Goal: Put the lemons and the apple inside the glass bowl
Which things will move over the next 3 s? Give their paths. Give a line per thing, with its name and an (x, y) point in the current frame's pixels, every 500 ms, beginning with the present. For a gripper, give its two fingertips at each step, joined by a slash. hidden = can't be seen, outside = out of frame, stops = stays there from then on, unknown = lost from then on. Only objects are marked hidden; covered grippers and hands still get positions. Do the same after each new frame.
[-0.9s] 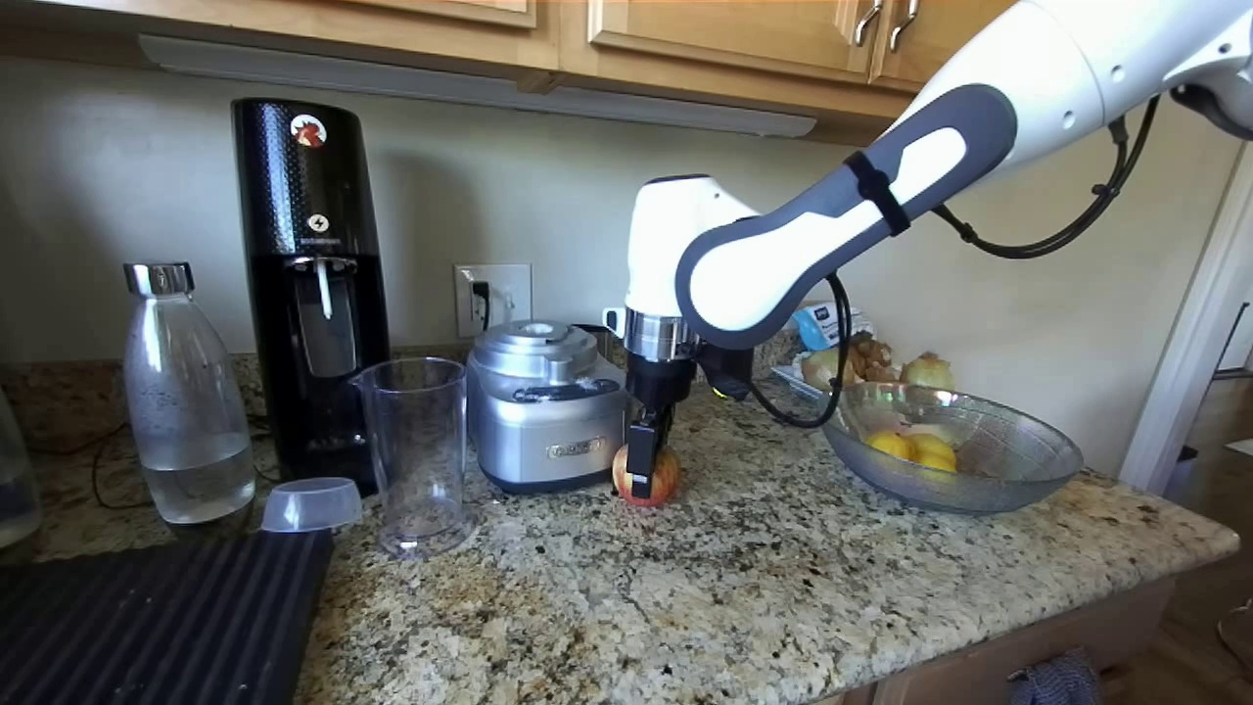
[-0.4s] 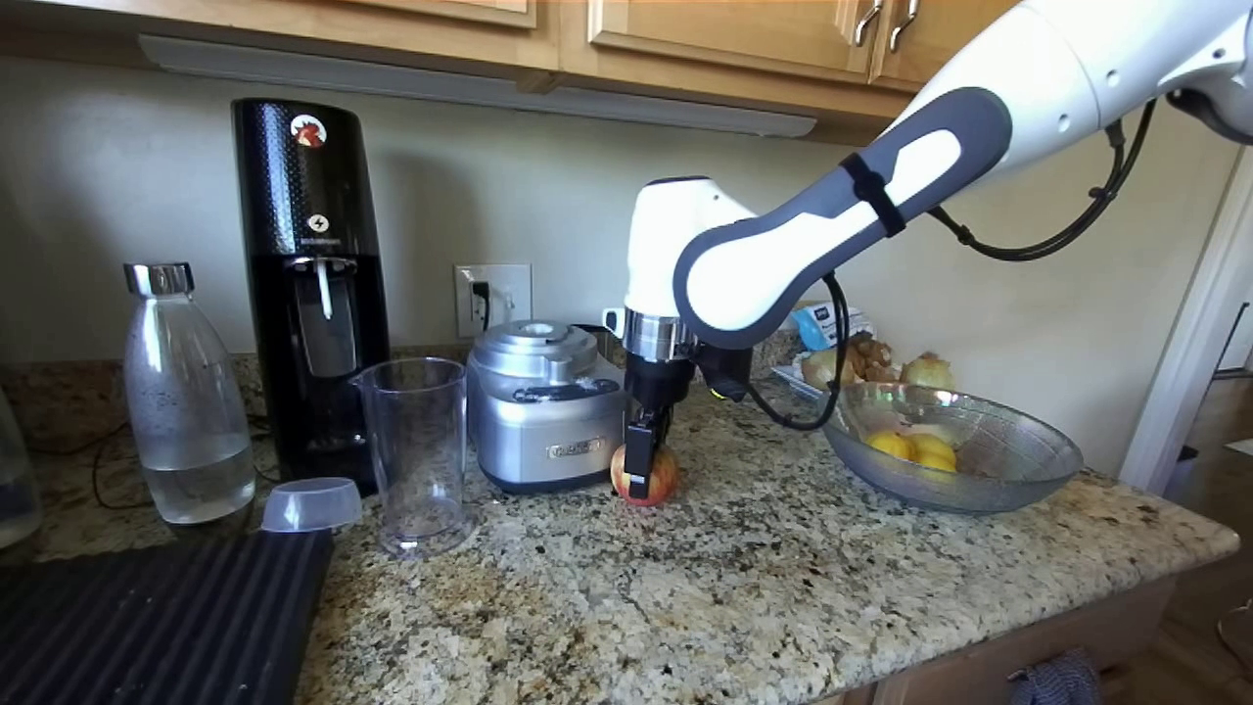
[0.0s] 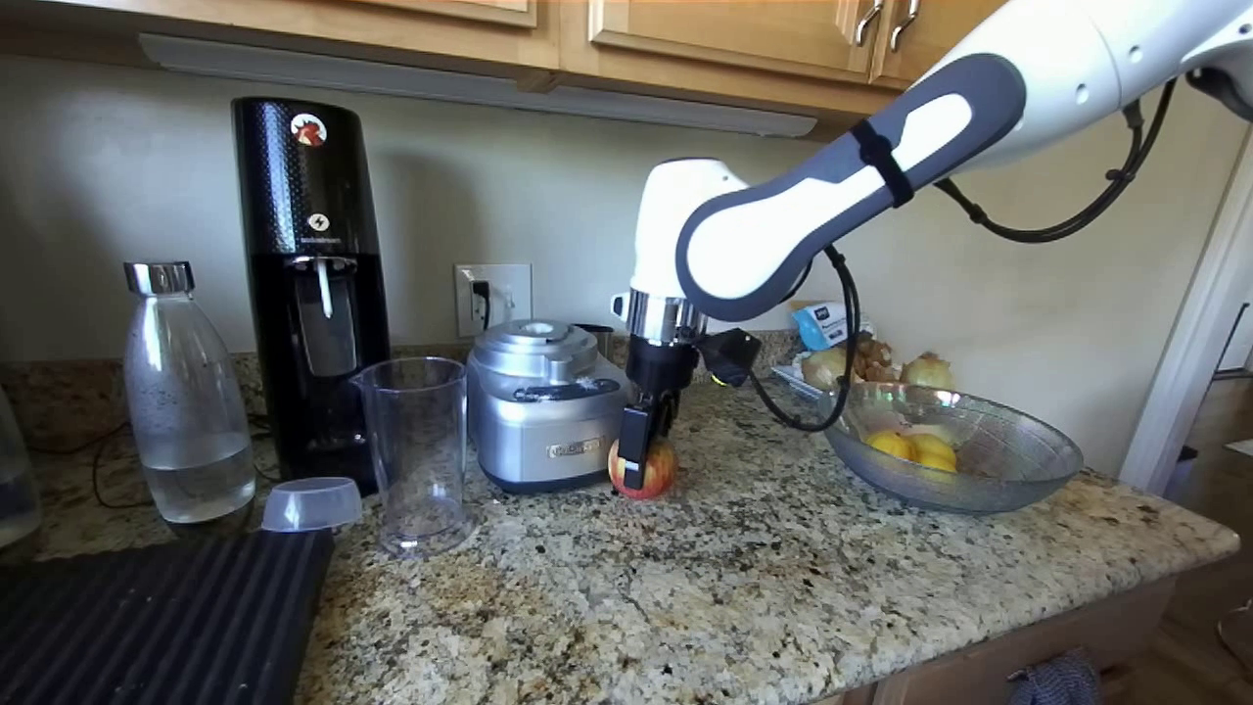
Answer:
red-yellow apple: (640, 466) (692, 428) (788, 393) (872, 375) (894, 401) (880, 408) (860, 411)
gripper: (656, 458)/(635, 487) (708, 421)/(681, 445) (806, 389)/(771, 409) (895, 373)/(846, 384) (923, 401)/(866, 406) (926, 410)/(865, 413) (903, 396)/(841, 400)

